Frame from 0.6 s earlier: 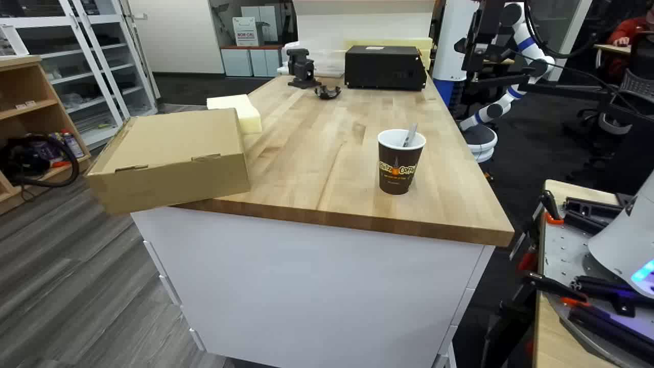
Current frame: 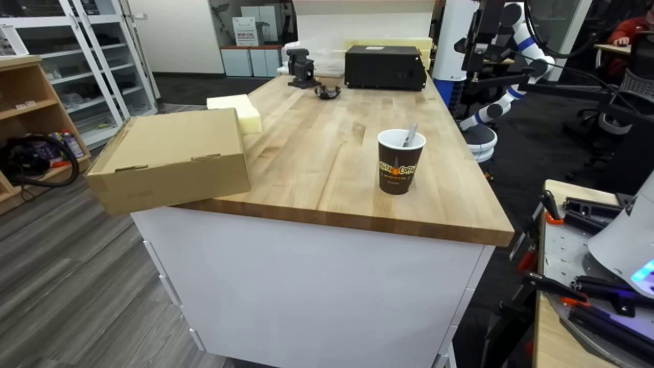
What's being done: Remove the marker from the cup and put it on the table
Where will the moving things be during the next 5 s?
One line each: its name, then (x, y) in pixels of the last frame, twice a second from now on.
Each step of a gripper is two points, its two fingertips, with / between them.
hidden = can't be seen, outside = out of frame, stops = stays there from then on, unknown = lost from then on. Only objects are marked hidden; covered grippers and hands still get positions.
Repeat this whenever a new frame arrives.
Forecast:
gripper: (466, 71)/(473, 70) (466, 71)/(473, 70) (463, 66)/(471, 67) (435, 63)/(450, 65) (408, 79)/(428, 80) (400, 94)/(424, 96) (408, 111)/(434, 116) (416, 128)/(439, 132) (422, 132)/(433, 135) (427, 132)/(430, 133) (430, 128)/(433, 129)

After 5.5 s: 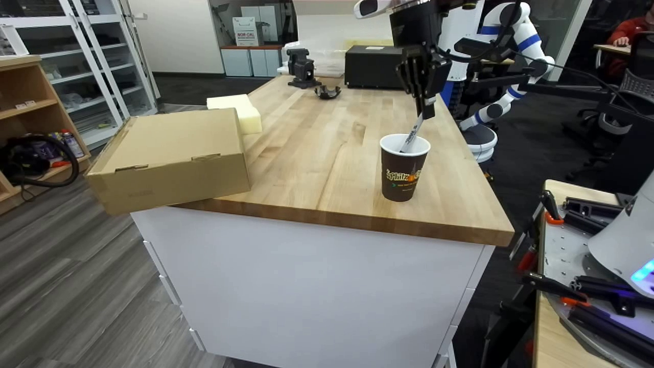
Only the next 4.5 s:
gray marker with black cap: (407, 141) (405, 134) (406, 122) (407, 108) (408, 95) (401, 96) (401, 104) (405, 116) (413, 126) (420, 134)
gripper: (424, 117)/(427, 118) (420, 112)/(424, 112) (421, 94)/(425, 95) (424, 69)/(428, 70) (428, 71)/(431, 72) (414, 74)/(417, 76) (416, 75)/(418, 76) (420, 69)/(423, 74) (420, 55)/(428, 65) (421, 55)/(429, 65)

